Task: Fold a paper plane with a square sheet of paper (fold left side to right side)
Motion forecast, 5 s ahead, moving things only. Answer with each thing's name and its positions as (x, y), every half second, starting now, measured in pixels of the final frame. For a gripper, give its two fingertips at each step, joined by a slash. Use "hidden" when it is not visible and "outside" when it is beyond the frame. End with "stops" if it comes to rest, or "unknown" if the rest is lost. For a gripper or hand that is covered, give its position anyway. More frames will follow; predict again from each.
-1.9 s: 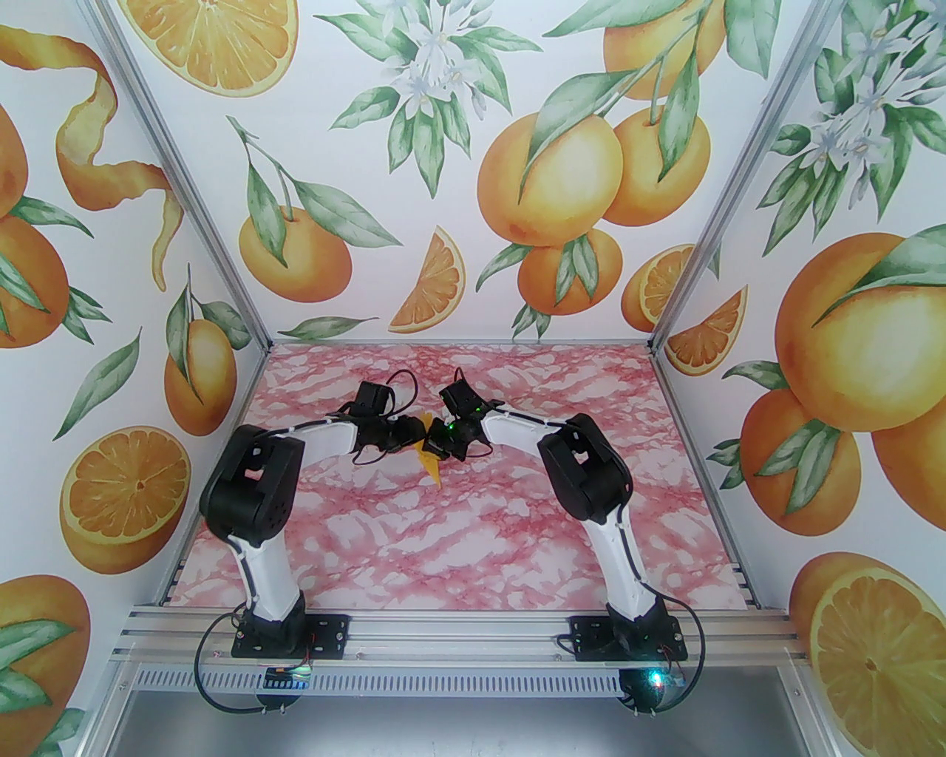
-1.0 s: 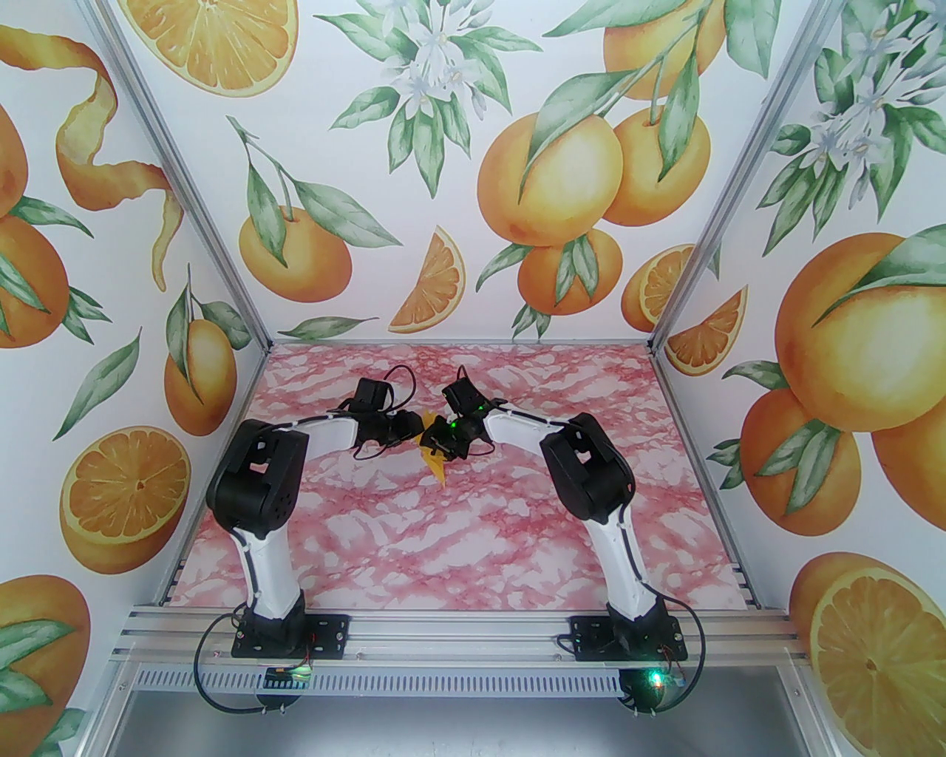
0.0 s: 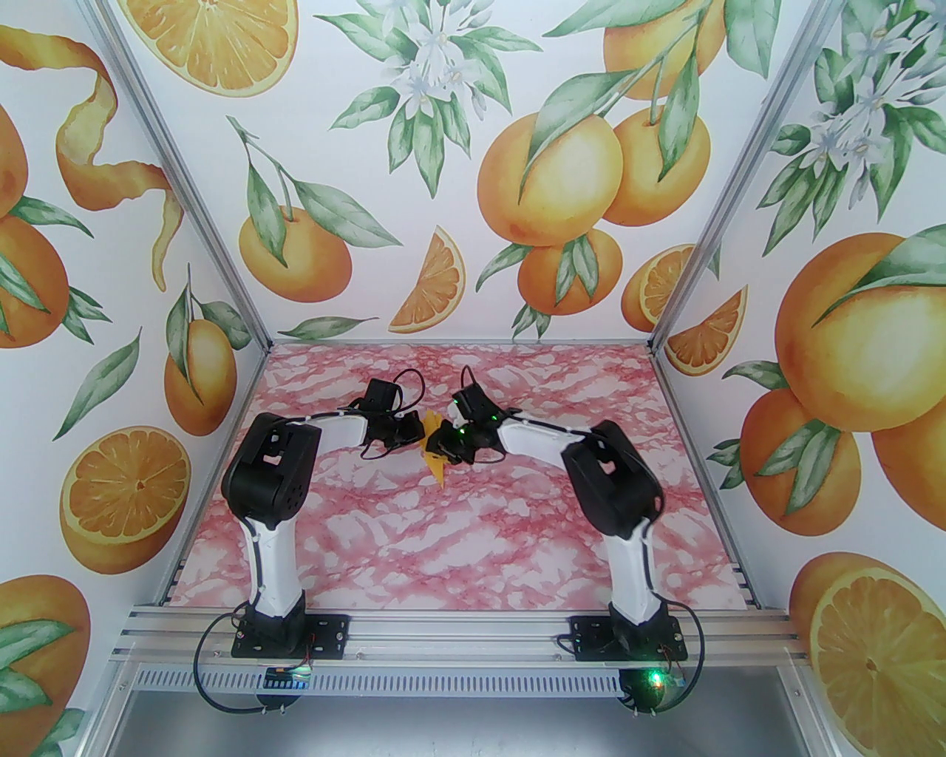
right gripper: (426, 446)/(435, 454) (440, 466)/(443, 470) (445, 461)/(446, 466) (446, 463)/(448, 467) (440, 469)/(443, 473) (439, 470)/(442, 474) (438, 472)/(440, 475) (442, 468)/(444, 471) (446, 464)/(447, 468) (444, 467)/(445, 471) (441, 470)/(443, 474)

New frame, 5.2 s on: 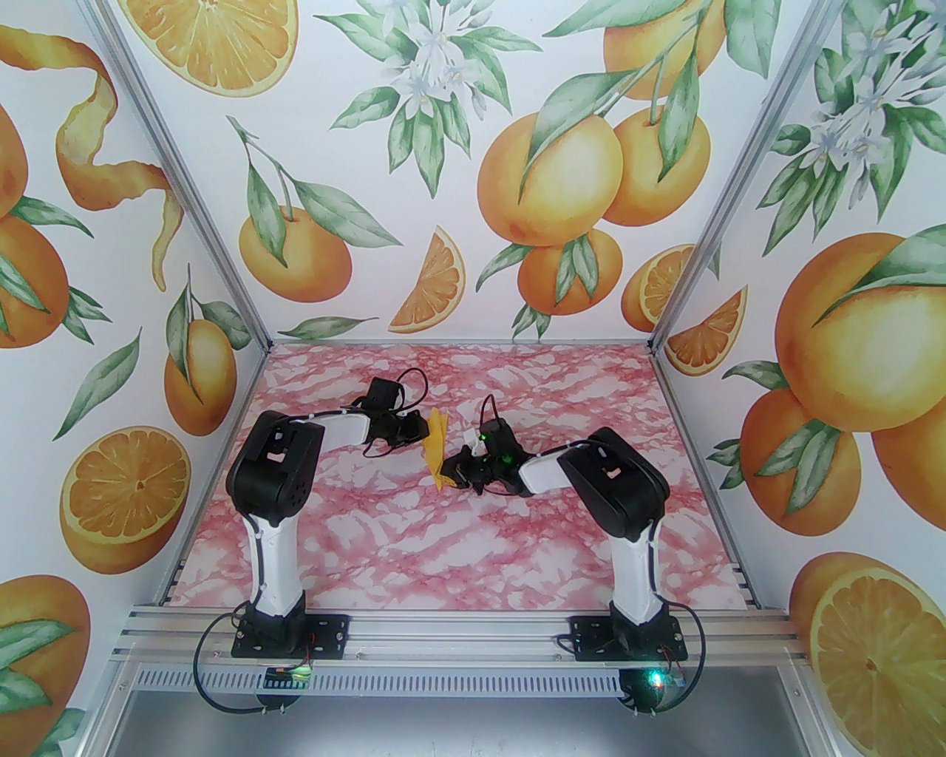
right gripper: (440, 470)/(443, 475) (440, 471)/(443, 475) (439, 472)/(442, 475) (439, 472)/(442, 475) (439, 471)/(442, 474) (440, 466)/(443, 469) (440, 463)/(443, 466) (440, 463)/(443, 466) (440, 463)/(443, 466) (440, 463)/(443, 466) (443, 447)/(447, 451)

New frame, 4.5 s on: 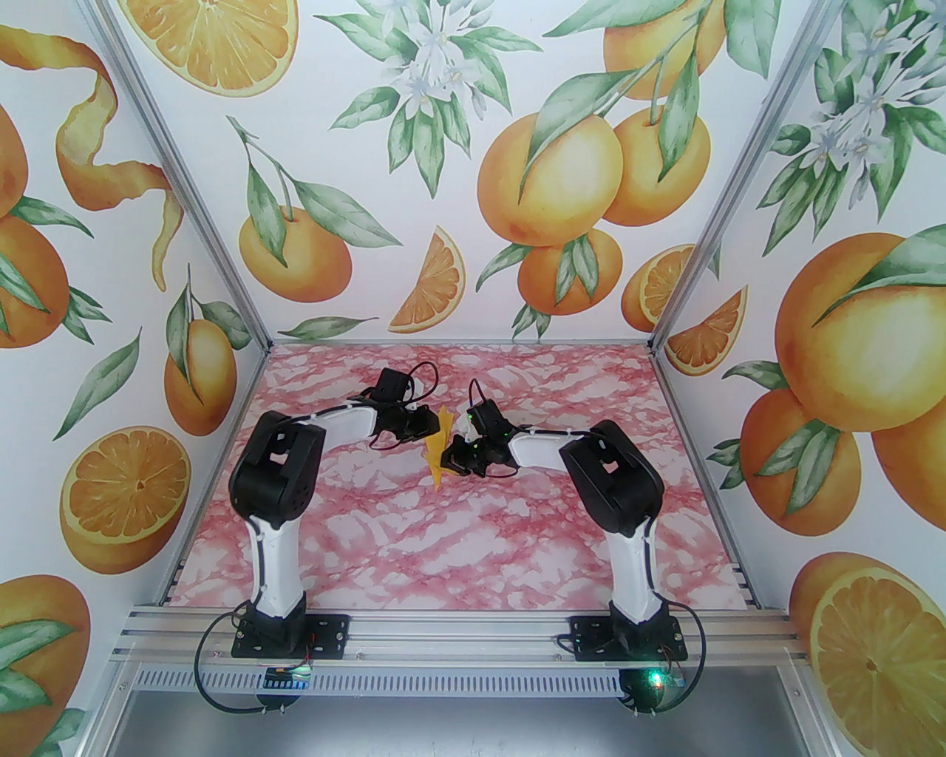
left gripper: (439, 429)/(439, 426) (438, 433)/(438, 430) (438, 436)/(438, 433) (439, 436)/(439, 433) (442, 441)/(442, 438) (451, 464)/(451, 461) (448, 475)/(448, 472) stops
right gripper: (440, 463)/(443, 466) (443, 446)/(448, 450) (445, 432)/(451, 438) (443, 432)/(451, 439) (443, 433)/(449, 439) (442, 437)/(448, 443) (441, 438)/(447, 444) (440, 438)/(446, 444) (440, 429)/(446, 434) (458, 407)/(470, 418) (453, 416)/(463, 425)

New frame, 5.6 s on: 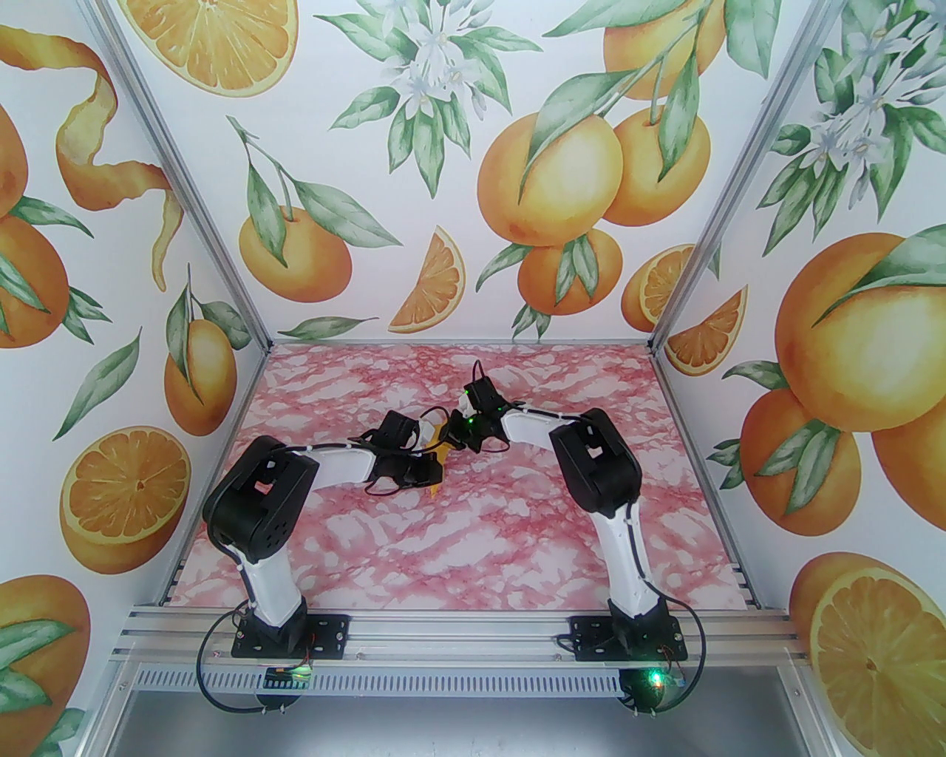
left gripper: (442, 478)/(442, 475) (434, 495)/(434, 492) (428, 464)/(428, 461) (420, 452)/(419, 449) (412, 442)/(410, 439) (431, 452)/(430, 449) (445, 461)/(445, 458) (452, 465)/(452, 462) stops
right gripper: (439, 436)/(445, 441) (440, 433)/(445, 438) (440, 422)/(444, 425) (437, 431)/(440, 432) (433, 441)/(437, 441) (448, 452)/(452, 453) (455, 454)/(460, 455) (455, 452)/(460, 454) (457, 452)/(461, 454) (459, 452)/(463, 454) (464, 452)/(469, 454)

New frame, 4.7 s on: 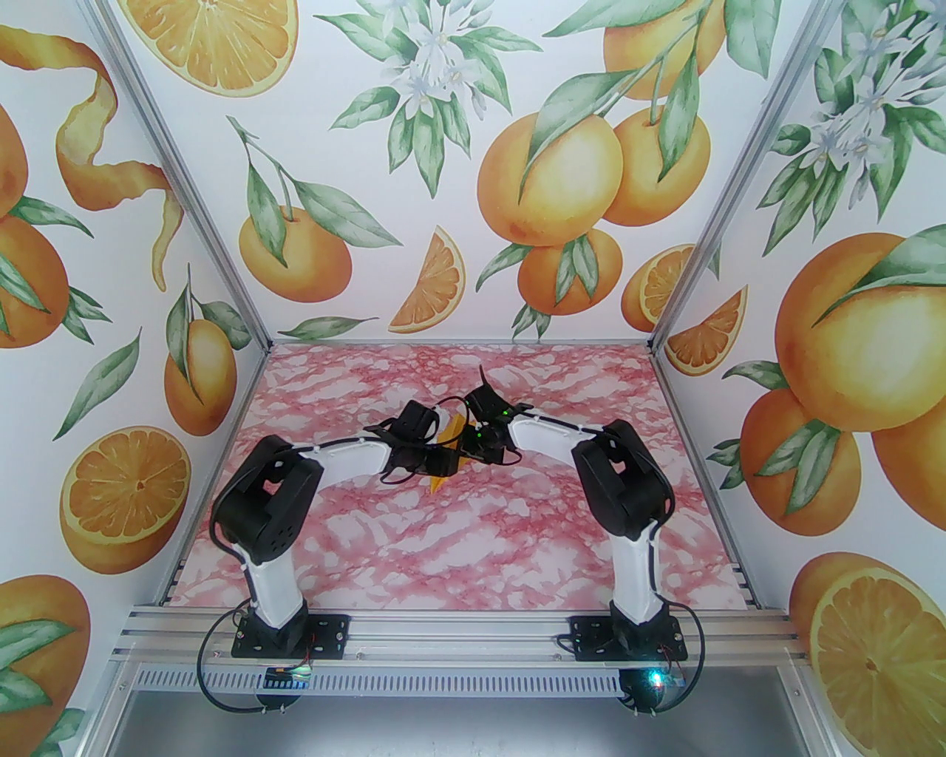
left gripper: (457, 469)/(457, 466) (452, 466)/(452, 463) (463, 467)/(463, 464) (470, 472)/(470, 469) (464, 475)/(464, 472) (465, 475)/(465, 472) (465, 476)/(465, 473) (468, 477)/(468, 474) (456, 447)/(456, 442) (417, 425)/(404, 421) (368, 424)/(334, 424)
right gripper: (460, 452)/(464, 454) (469, 451)/(473, 454) (523, 442)/(526, 445) (532, 442)/(535, 445) (534, 446)/(537, 449) (532, 448)/(535, 451) (531, 449)/(534, 452) (529, 448)/(532, 451) (534, 434)/(537, 440) (546, 426)/(563, 433) (559, 426)/(601, 433)

